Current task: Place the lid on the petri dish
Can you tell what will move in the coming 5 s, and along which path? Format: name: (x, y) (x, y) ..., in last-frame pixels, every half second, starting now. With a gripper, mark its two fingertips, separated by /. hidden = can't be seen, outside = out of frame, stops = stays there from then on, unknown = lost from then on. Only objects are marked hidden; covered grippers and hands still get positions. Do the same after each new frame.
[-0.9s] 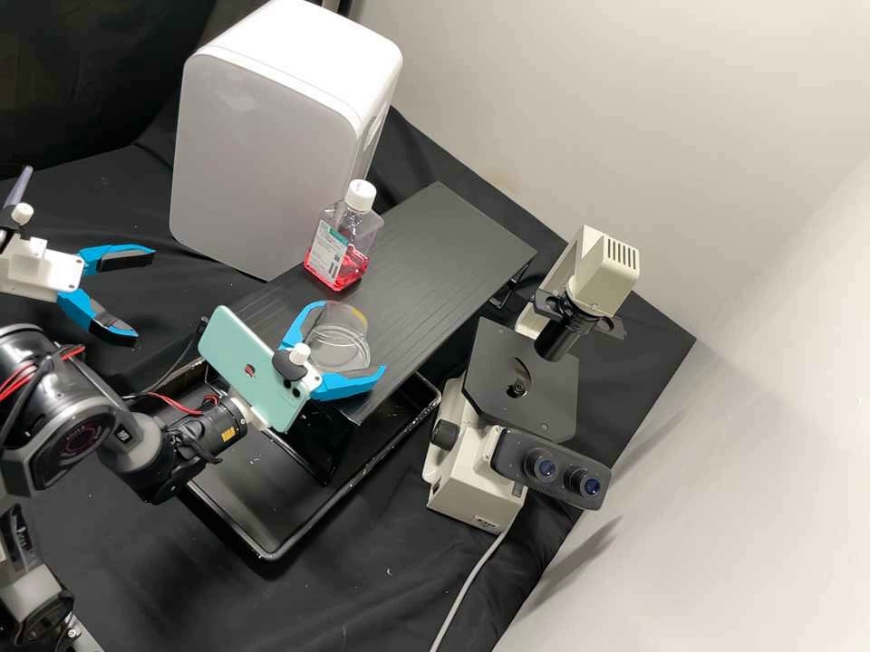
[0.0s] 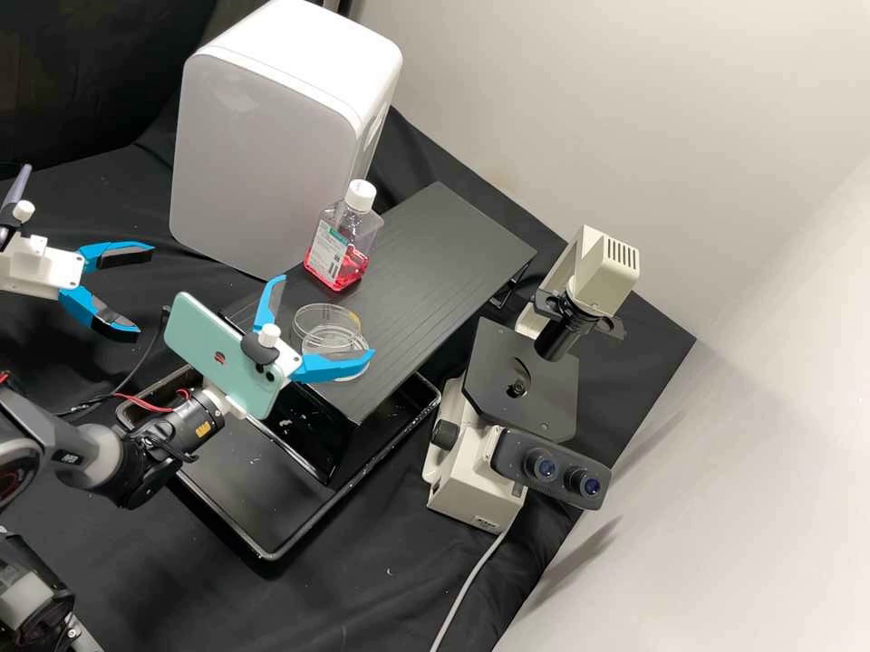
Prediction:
robot's right gripper: (364, 354)/(279, 282) (345, 346)/(259, 286) (342, 335)/(281, 290) (345, 347)/(286, 301) (349, 351)/(291, 304) (360, 366)/(281, 300) (367, 376)/(292, 305) (376, 372)/(300, 295) (346, 350)/(265, 287) (349, 347)/(293, 301) (352, 350)/(297, 303)

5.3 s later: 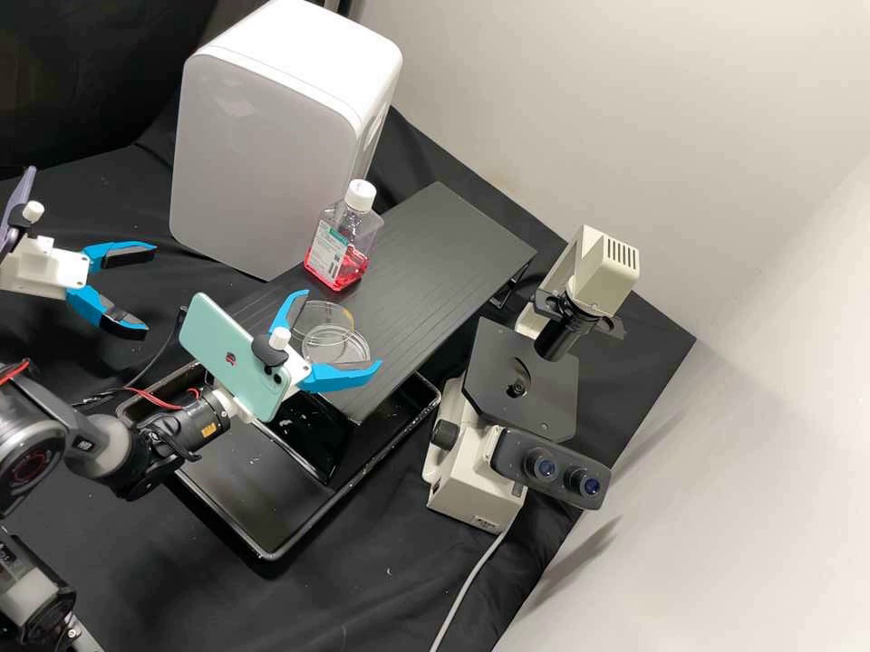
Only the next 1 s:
robot's right gripper: (376, 372)/(300, 296) (346, 349)/(264, 287) (349, 347)/(293, 301)

